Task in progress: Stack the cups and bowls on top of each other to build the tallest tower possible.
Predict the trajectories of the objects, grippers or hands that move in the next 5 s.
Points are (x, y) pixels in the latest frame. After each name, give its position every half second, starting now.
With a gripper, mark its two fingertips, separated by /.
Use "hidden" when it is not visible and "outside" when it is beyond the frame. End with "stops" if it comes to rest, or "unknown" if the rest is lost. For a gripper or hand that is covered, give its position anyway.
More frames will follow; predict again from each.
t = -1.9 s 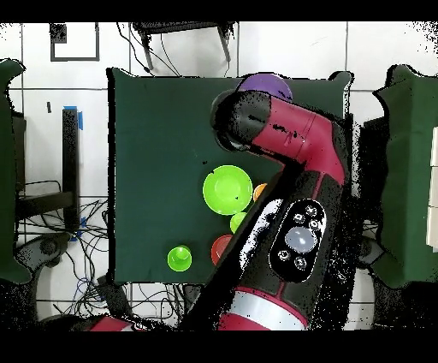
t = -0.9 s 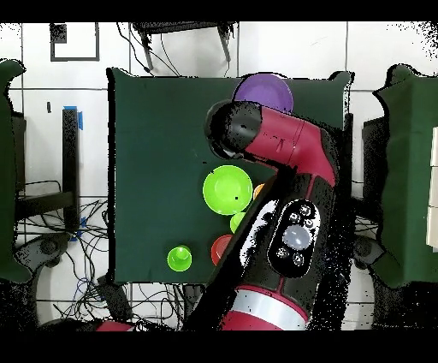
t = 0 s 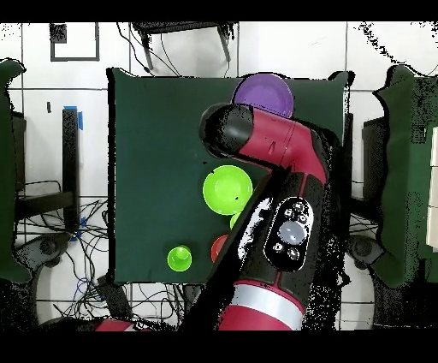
gripper: (245, 132)/(255, 144) (245, 132)/(254, 144) (245, 134)/(254, 146) (240, 150)/(249, 162) (233, 171)/(241, 183) (231, 180)/(239, 192) (220, 187)/(229, 199) (211, 202)/(219, 213) (208, 210)/(216, 220) (210, 207)/(218, 218) (209, 213)/(217, 223)

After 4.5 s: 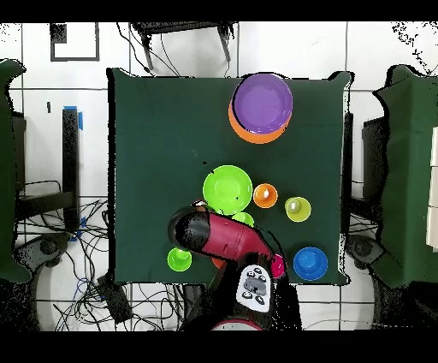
gripper: (210, 208)/(218, 218) (209, 212)/(217, 222) (208, 213)/(216, 223) (209, 218)/(217, 228) (213, 225)/(221, 235) (219, 226)/(227, 236) (221, 229)/(229, 239) (220, 235)/(228, 244) (220, 238)/(228, 247) (221, 239)/(229, 248) (224, 244)/(224, 244)

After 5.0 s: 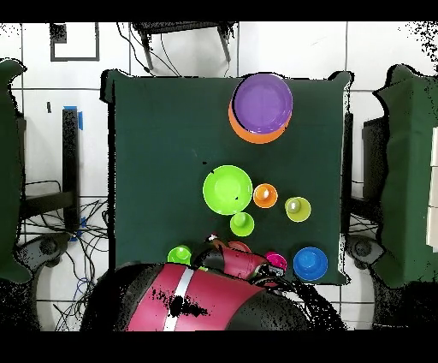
small red bowl: (235, 258) (235, 259) (233, 258) (232, 258) (231, 257) (236, 244) (246, 209) (255, 188) (259, 171) (265, 147) (266, 135)
gripper: (224, 244)/(224, 244) (225, 244)/(225, 244) (225, 243)/(225, 243) (222, 241)/(222, 241) (222, 239)/(222, 239) (227, 224)/(227, 224) (237, 192)/(237, 192) (243, 171)/(243, 171) (249, 152)/(249, 152) (255, 129)/(255, 129) (256, 119)/(256, 119)

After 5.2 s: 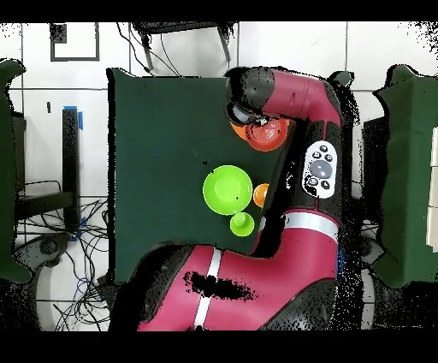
small red bowl: (266, 130) (270, 117) (272, 113) (273, 112) (274, 111) (273, 114) (273, 116) (272, 119) (270, 123) (269, 122) (270, 112)
large purple bowl: hidden hidden hidden hidden hidden hidden hidden (279, 71) (284, 80) hidden hidden
gripper: (257, 114)/(257, 114) (260, 100)/(260, 100) (261, 97)/(261, 97) (263, 95)/(263, 95) (263, 95)/(263, 95) (263, 97)/(263, 97) (262, 100)/(262, 100) (262, 103)/(262, 103) (259, 109)/(259, 109) (259, 108)/(259, 108) (260, 96)/(260, 96)

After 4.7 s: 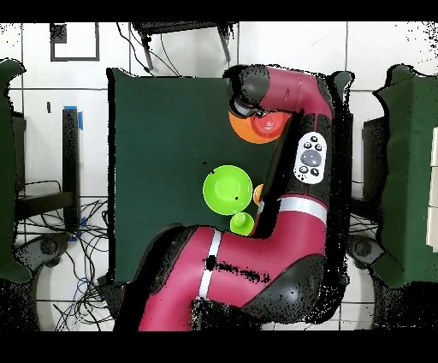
small red bowl: (270, 120) (271, 107) (270, 100) (270, 99) (269, 102) (268, 104) stops
gripper: (260, 102)/(260, 102) (261, 88)/(261, 88) (261, 82)/(261, 82) (260, 83)/(260, 83) (255, 89)/(255, 89) (254, 91)/(254, 91) (254, 91)/(254, 91) (254, 93)/(254, 93) (253, 94)/(253, 94) (253, 95)/(253, 95) (246, 97)/(255, 106)

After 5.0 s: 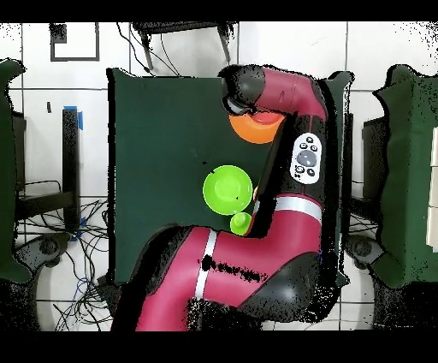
gripper: (246, 95)/(255, 105) (246, 97)/(255, 106) (245, 100)/(254, 109) (244, 107)/(253, 116) (244, 106)/(253, 115) (245, 103)/(254, 113) (246, 100)/(255, 110) (247, 103)/(256, 113) (243, 112)/(253, 123) (232, 127)/(242, 138) (216, 144)/(225, 154)

